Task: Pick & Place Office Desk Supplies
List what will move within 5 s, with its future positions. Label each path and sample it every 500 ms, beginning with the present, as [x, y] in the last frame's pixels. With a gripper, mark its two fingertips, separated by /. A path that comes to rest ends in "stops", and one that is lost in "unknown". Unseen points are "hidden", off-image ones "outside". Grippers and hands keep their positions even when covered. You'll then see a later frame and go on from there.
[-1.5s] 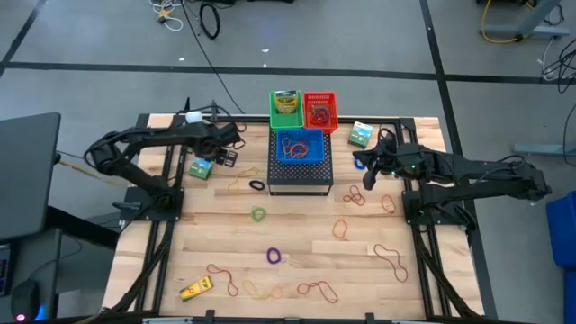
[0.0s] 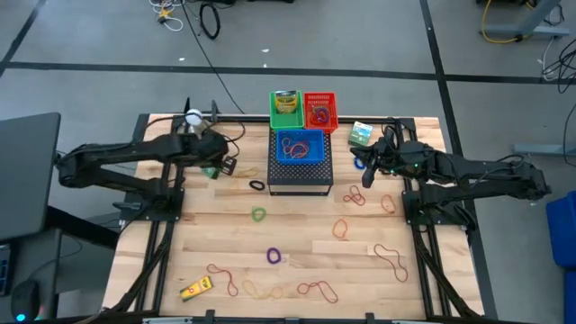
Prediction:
green and yellow crayon box: [212, 167] [241, 165] [270, 164] [290, 191] [291, 203] [291, 207] [294, 208] [300, 213] [296, 213] [288, 211] [285, 211]
robot's left gripper: [223, 157]/[223, 157] [245, 150]/[245, 150] [264, 161]/[264, 161] [282, 190]/[282, 190] [279, 201]/[279, 201] [279, 200]/[279, 200] [281, 191]/[279, 195] [279, 175]/[279, 183] [274, 187]/[275, 195] [275, 196]/[276, 203] [275, 198]/[277, 205]
robot's right gripper: [350, 149]/[351, 148] [341, 164]/[341, 164] [345, 180]/[345, 177] [337, 205]/[334, 194] [308, 218]/[301, 202] [301, 217]/[294, 202] [300, 213]/[297, 207] [310, 224]/[309, 218] [294, 220]/[295, 214] [287, 217]/[287, 212] [288, 217]/[289, 209]

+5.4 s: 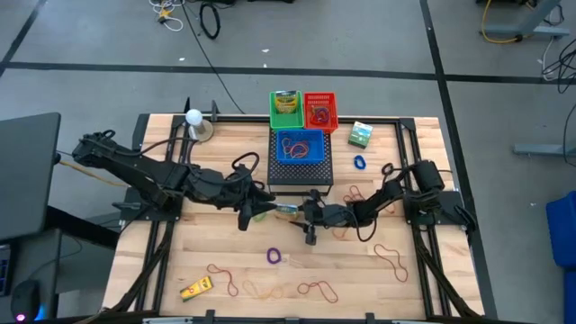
green and yellow crayon box: [286, 212] [286, 212] [286, 212] [286, 212] [286, 212] hidden hidden [293, 154] [285, 109] stops
robot's left gripper: [275, 199]/[277, 206] [287, 189]/[287, 197] [299, 192]/[299, 193] [292, 194]/[293, 200] [295, 205]/[296, 219] [289, 205]/[290, 218] [290, 207]/[290, 212] [293, 153]/[294, 157] [278, 102]/[279, 106] [285, 107]/[285, 111] [283, 105]/[284, 110]
robot's right gripper: [289, 222]/[291, 210] [304, 224]/[306, 209] [332, 214]/[334, 209] [351, 199]/[351, 199] [363, 189]/[363, 189] [368, 184]/[368, 184] [368, 184]/[368, 183] [368, 182]/[368, 181] [369, 174]/[369, 173] stops

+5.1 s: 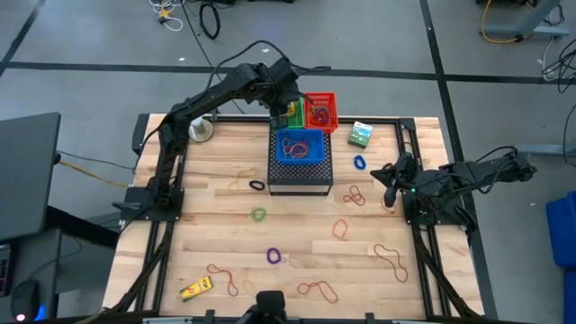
robot's left gripper: [283, 103]/[284, 109] [286, 96]/[287, 106] [285, 81]/[287, 93] [277, 90]/[277, 91] [284, 99]/[284, 99] [286, 127]/[287, 127] [267, 153]/[268, 153] [266, 170]/[266, 171] [261, 155]/[261, 155] [262, 157]/[262, 158] [263, 160]/[263, 160]
robot's right gripper: [371, 173]/[371, 173] [371, 173]/[371, 173] [371, 173]/[371, 173] [372, 170]/[372, 170] [372, 169]/[373, 169] [372, 171]/[372, 170] [360, 184]/[360, 183] [361, 200]/[362, 199] [356, 215]/[362, 210] [345, 223]/[349, 216] [345, 222]/[346, 221]

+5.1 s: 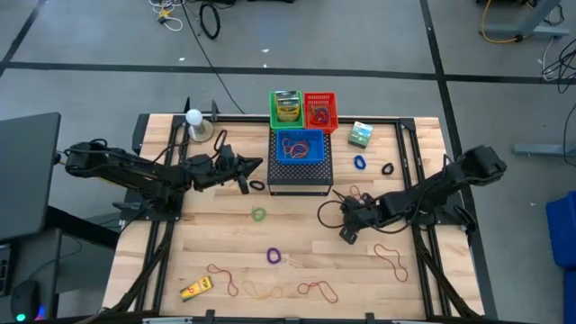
orange rubber band: [340, 229] [340, 229] [340, 229] [340, 229] [339, 226] [331, 207] [312, 151] [306, 140] [303, 140] [299, 142] [295, 145]
robot's right gripper: [344, 223]/[345, 222] [341, 222]/[342, 222] [344, 230]/[346, 225] [344, 227]/[344, 225] [343, 226]/[343, 226] [333, 202]/[333, 202] [310, 136]/[310, 136] [307, 134]/[307, 134] [308, 132]/[308, 132] [300, 139]/[300, 138] [296, 142]/[300, 135]

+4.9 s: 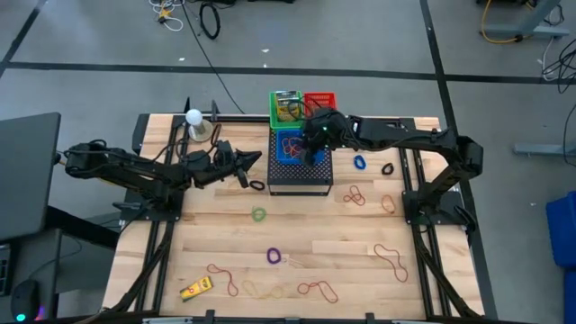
green hair tie: [258, 214] [258, 214] [258, 214] [258, 214] [258, 214] [258, 214] [251, 205] [260, 188] [278, 164] [295, 162] [302, 162]
robot's left gripper: [262, 153]/[262, 153] [262, 154]/[263, 154] [269, 165]/[269, 166] [251, 201]/[252, 202] [249, 207]/[254, 213] [250, 208]/[255, 213] [251, 208]/[252, 208] [259, 183]/[259, 184] [277, 158]/[278, 158] [295, 159]/[295, 159] [301, 157]/[301, 158]
robot's right gripper: [296, 142]/[299, 136] [311, 138]/[312, 137] [325, 158]/[325, 157] [333, 164]/[333, 163] [333, 164]/[333, 164] [332, 164]/[333, 164] [333, 165]/[333, 165] [333, 170]/[333, 170] [311, 167]/[313, 165] [305, 168]/[310, 164] [304, 164]/[309, 160]

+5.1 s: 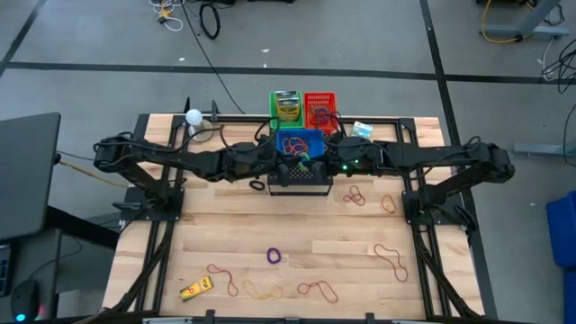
green hair tie: [303, 162] [312, 143] [317, 127] [317, 116] [316, 120] [314, 124] stops
robot's left gripper: [301, 157]/[301, 158] [293, 154]/[296, 157] [286, 148]/[289, 154] [281, 157]/[281, 157] [279, 152]/[279, 153] [277, 148]/[278, 150] [276, 147]/[276, 148] [279, 158]/[279, 158] [279, 170]/[279, 170] [269, 199]/[269, 200] [274, 221]/[275, 223]
robot's right gripper: [304, 162]/[308, 160] [308, 152]/[309, 151] [327, 114]/[328, 113] [319, 117]/[321, 116] [321, 109]/[328, 106] [334, 119]/[335, 118] [344, 148]/[344, 147] [339, 158]/[340, 157] [337, 173]/[337, 172] [348, 184]/[348, 184] [351, 182]/[351, 182]

